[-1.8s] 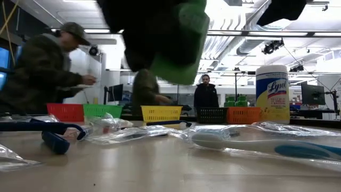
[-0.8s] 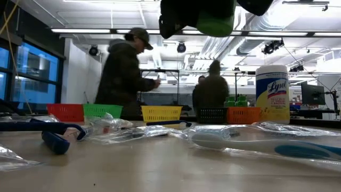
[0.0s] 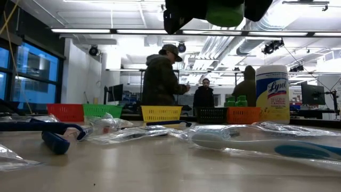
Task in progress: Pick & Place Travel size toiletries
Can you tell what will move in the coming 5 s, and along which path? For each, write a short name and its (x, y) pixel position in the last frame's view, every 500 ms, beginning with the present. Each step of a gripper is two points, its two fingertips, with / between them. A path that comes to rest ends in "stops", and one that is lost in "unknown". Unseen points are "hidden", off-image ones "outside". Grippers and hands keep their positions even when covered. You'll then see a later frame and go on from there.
small green bottle: (226, 7) (230, 5) (234, 2) (253, 14) (271, 27) (270, 47) (250, 68) (240, 82) (238, 93) (237, 99) (235, 105)
robot's left gripper: (237, 1)/outside outside outside (214, 25)/outside (176, 41)/(191, 27) (144, 63)/(159, 54) (119, 57)/(129, 48) (122, 52)/(129, 44) (124, 50)/(129, 41) stops
robot's right gripper: outside outside outside outside/(236, 4) (266, 23)/(266, 26) (263, 42)/(266, 43) (245, 63)/(250, 63) (233, 85)/(237, 85) (232, 92)/(237, 92) (234, 100)/(239, 100) (233, 103)/(239, 103)

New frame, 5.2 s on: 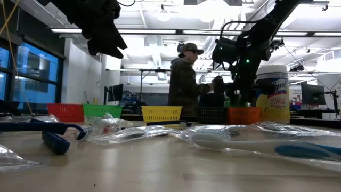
plastic-wrapped dark comb: (292, 129) (292, 129) (292, 129) (292, 129) (292, 129) (292, 129) (292, 129) (292, 129) (293, 127) (292, 127) (277, 112)
robot's left gripper: (125, 50)/(128, 40) (124, 46)/(127, 35) (121, 49)/(124, 39) (111, 54)/(117, 45) (98, 45)/(105, 35) (98, 44)/(105, 33) (98, 41)/(101, 28) (98, 40)/(99, 27) stops
robot's right gripper: (232, 104)/(239, 104) (229, 98)/(240, 99) (237, 86)/(246, 88) (255, 79)/(264, 83) (275, 76)/(283, 81) (286, 84)/(299, 88) (275, 115)/(305, 118) (272, 131)/(304, 133) (283, 130)/(293, 131) (288, 130)/(288, 130) (272, 110)/(272, 110)

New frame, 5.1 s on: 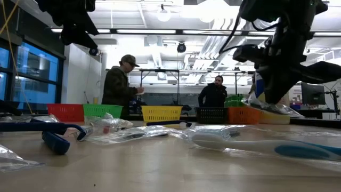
plastic-wrapped dark comb: (273, 108) (228, 94) (211, 79) (209, 80) (210, 92) (211, 107) (212, 116) stops
robot's left gripper: (98, 40)/(99, 26) (98, 40)/(99, 25) (101, 38)/(105, 23) (108, 31)/(113, 14) (110, 30)/(115, 13) (109, 30)/(114, 13) (106, 32)/(111, 15) (92, 36)/(93, 14) (37, 48)/(33, 17) (6, 66)/(12, 30) outside
robot's right gripper: (269, 107)/(269, 107) (228, 94)/(228, 94) (207, 73)/(207, 73) (211, 75)/(211, 75) (211, 92)/(211, 92) (210, 96)/(210, 96) (206, 92)/(212, 92) (214, 71)/(221, 73) (225, 66)/(233, 68) (235, 63)/(242, 64) (239, 63)/(244, 64)

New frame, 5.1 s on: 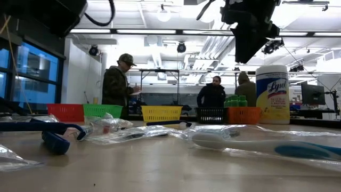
plastic-wrapped black comb: (5, 159) (5, 159) (4, 161) (3, 149) (13, 113) (43, 79) (109, 51) (146, 33) (160, 25) (166, 23) (169, 24)
robot's left gripper: outside outside outside outside outside (43, 55)/(43, 55) (121, 28)/(121, 28) (143, 12)/(143, 12) (154, 11)/(154, 11) (162, 2)/(162, 2) (161, 3)/(164, 0)
robot's right gripper: (238, 63)/(243, 63) (237, 62)/(242, 62) (237, 61)/(242, 61) (236, 61)/(241, 61) (237, 61)/(241, 61) (215, 42)/(219, 48) outside/(180, 8) (176, 11)/(180, 18) (163, 11)/(173, 28) (165, 18)/(170, 27) (168, 23)/(169, 25)

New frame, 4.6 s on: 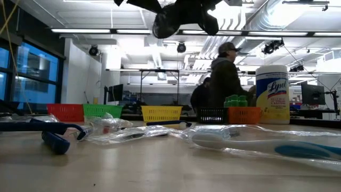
plastic-wrapped black comb: (166, 23) (169, 25) (192, 39) (208, 68) (209, 95) (210, 102) (211, 109) (211, 115) stops
robot's left gripper: (162, 2)/(162, 2) (158, 1)/outside (127, 1)/outside (114, 8)/(121, 3) (114, 9)/(120, 3) (113, 10)/(118, 4) (112, 11)/(117, 4) (108, 14)/(113, 8) (95, 49)/(102, 45) (108, 77)/(99, 75) (98, 109)/(82, 110)
robot's right gripper: (166, 20)/(169, 24) (170, 24)/(171, 26) (193, 40)/(194, 41) (208, 70)/(209, 70) (207, 92)/(208, 92) (204, 94)/(212, 94) (205, 89)/(215, 90) (209, 69)/(219, 73) (210, 39)/(219, 48) (218, 20)/(222, 34) (221, 23)/(225, 35)

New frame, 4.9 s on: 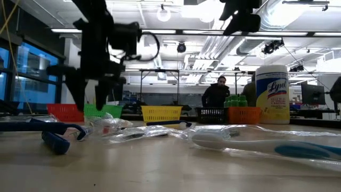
wrapped blue-and-white toothbrush: (102, 123) (102, 123) (102, 123) (105, 123) (103, 112) (132, 55) (149, 17) (151, 5) (153, 3) (154, 2) (155, 2)
robot's left gripper: (100, 104)/(84, 104) (103, 113)/(87, 114) (100, 117)/(85, 118) (93, 120)/(85, 120) (77, 115)/(77, 115) (119, 63)/(119, 63) (148, 8)/(148, 8) (151, 1)/(151, 1) outside outside outside
robot's right gripper: (221, 23)/(224, 35) (221, 23)/(224, 35) (220, 22)/(224, 35) (219, 22)/(223, 35) (218, 21)/(222, 34) (196, 9)/(200, 21) (168, 3)/(174, 14) outside outside outside outside

